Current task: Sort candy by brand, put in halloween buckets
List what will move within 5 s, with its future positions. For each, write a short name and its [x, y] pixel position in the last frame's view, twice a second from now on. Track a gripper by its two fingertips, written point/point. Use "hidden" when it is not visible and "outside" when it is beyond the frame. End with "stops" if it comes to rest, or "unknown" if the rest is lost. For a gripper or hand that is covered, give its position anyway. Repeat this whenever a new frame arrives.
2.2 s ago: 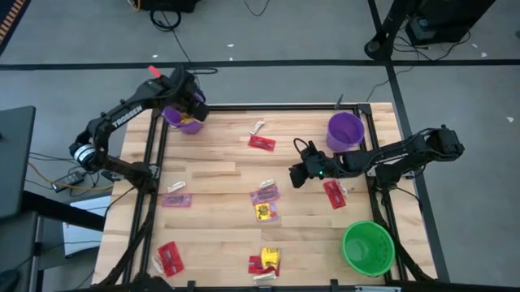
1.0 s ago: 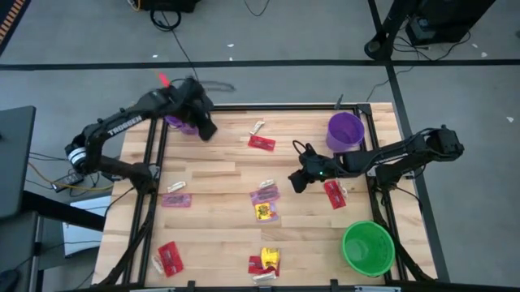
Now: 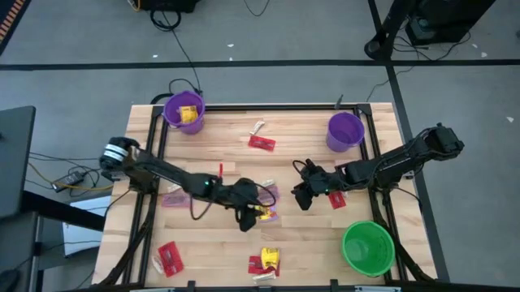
yellow and pink candy packet: [266, 211] [266, 210] [263, 206] [248, 182] [221, 131] [196, 110] [187, 108] hidden hidden hidden [182, 114]
robot's left gripper: [262, 205]/[264, 214] [260, 206]/[261, 216] [259, 211]/[260, 213] [248, 180]/[248, 182] [218, 128]/[219, 129] [197, 109]/[198, 109] [186, 110]/[188, 111] [178, 112]/[180, 113] [175, 114]/[181, 116] [203, 125]/[207, 129] [241, 173]/[242, 179]
robot's right gripper: [292, 192]/[294, 188] [293, 196]/[295, 192] [294, 195]/[296, 192] [293, 189]/[296, 186] [292, 186]/[295, 183] [292, 186]/[295, 183] [292, 183]/[295, 180] [292, 183]/[295, 180] [292, 185]/[295, 182] [291, 181]/[294, 178] [291, 171]/[295, 168]

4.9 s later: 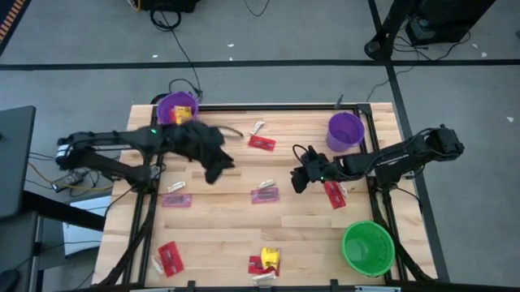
yellow candy packet: [271, 258] [271, 258] [271, 258] [270, 256] [269, 252] [260, 215] [248, 168] [232, 143] [211, 131] [191, 120] [183, 115]
robot's left gripper: [234, 162]/[235, 168] [266, 215]/[266, 221] [273, 248]/[271, 255] [272, 248]/[270, 255] [264, 248]/[264, 250] [270, 234]/[270, 234] [258, 176]/[258, 176] [223, 113]/[223, 113] [195, 95]/[195, 96] [186, 106]/[186, 106] [181, 110]/[181, 110]
robot's right gripper: [291, 172]/[295, 169] [291, 175]/[295, 172] [293, 187]/[296, 183] [295, 195]/[298, 192] [296, 200]/[299, 196] [296, 196]/[299, 192] [295, 186]/[298, 182] [280, 186]/[283, 184] [277, 181]/[281, 180] [273, 176]/[276, 173] [272, 171]/[274, 168]

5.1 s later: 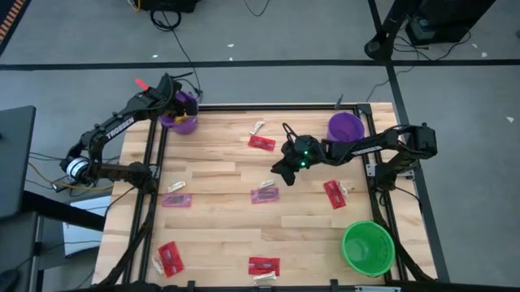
robot's left gripper: [180, 110]/[182, 110] [181, 111]/[188, 110] [220, 99]/[224, 101] [240, 115]/[243, 121] [244, 121]/[247, 125] [250, 125]/[252, 128] [259, 133]/[260, 133] [260, 135]/[260, 136] [261, 130]/[265, 133] [253, 142]/[257, 147] [257, 150]/[258, 152]
robot's right gripper: [271, 171]/[272, 167] [263, 156]/[264, 151] [266, 154]/[268, 149] [277, 166]/[279, 162] [281, 159]/[281, 159] [294, 159]/[294, 159] [300, 175]/[300, 175] [307, 183]/[307, 183] stops

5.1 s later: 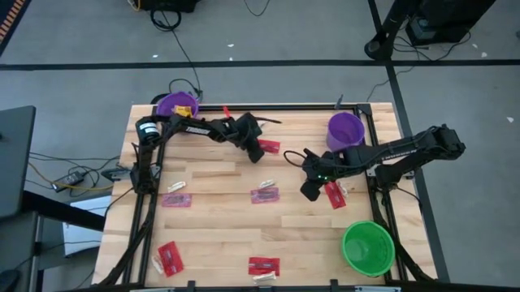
red candy packet: [266, 146] [283, 131] [306, 121] [326, 119] [336, 122] [340, 131] hidden hidden hidden hidden hidden
robot's left gripper: [259, 151]/[260, 151] [275, 128]/[275, 128] [298, 124]/[298, 124] [322, 120]/[322, 120] [329, 124]/[329, 124] [328, 123]/[332, 128] [310, 132]/[312, 136] [285, 135]/[287, 137] [256, 141]/[256, 145] [227, 155]/[228, 158] [191, 183]/[192, 187]
robot's right gripper: [307, 181]/[307, 180] [312, 178]/[313, 177] [322, 150]/[322, 150] [324, 143]/[325, 143] [324, 147]/[324, 147] [323, 149]/[323, 149] [324, 149]/[324, 148] [329, 143]/[330, 142] [330, 141]/[331, 140] [322, 142]/[323, 142] [312, 136]/[313, 135]

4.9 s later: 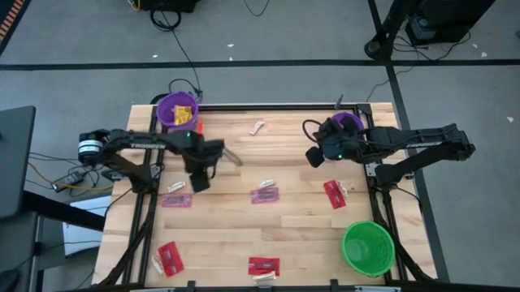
pink and red candy packet: [176, 200] [176, 200] [177, 200] [228, 173] [278, 147] [311, 129] [326, 124] [334, 127] hidden [307, 138] [308, 137]
robot's left gripper: [198, 176]/[199, 180] [181, 196]/[183, 201] [184, 195]/[186, 199] [227, 181]/[227, 181] [278, 139]/[278, 139] [320, 120]/[320, 120] [330, 122]/[330, 122] [336, 120]/[337, 121] [334, 115]/[335, 116] [337, 126]/[338, 130] [327, 124]/[326, 125]
robot's right gripper: [313, 135]/[314, 134] [311, 138]/[311, 137] [310, 139]/[311, 138] [306, 147]/[307, 146] [307, 166]/[307, 166] [320, 177]/[321, 176] [317, 164]/[317, 164] [323, 146]/[324, 145] [324, 131]/[325, 131] [320, 132]/[320, 132] [322, 135]/[322, 135]

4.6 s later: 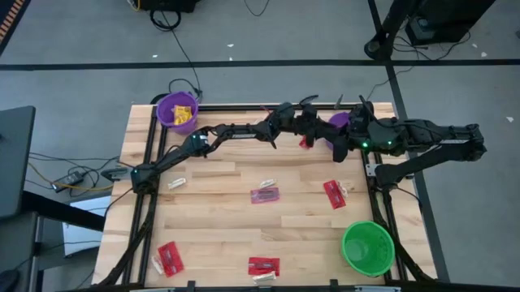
robot's left gripper: [336, 127]/[336, 131] [326, 123]/[326, 125] [307, 121]/[307, 121] [284, 114]/[284, 114] [266, 100]/[266, 100] [256, 86]/[256, 86] [255, 98]/[255, 98] [255, 107]/[255, 107] [241, 115]/[241, 115] [247, 141]/[247, 141] [245, 147]/[245, 148]
robot's right gripper: [319, 133]/[320, 132] [322, 135]/[323, 134] [328, 131]/[329, 131] [316, 140]/[319, 138] [311, 141]/[313, 137] [301, 148]/[302, 143] [306, 151]/[307, 145] [306, 149]/[306, 148] [305, 145]/[305, 145] [327, 129]/[327, 129] [344, 132]/[344, 132]

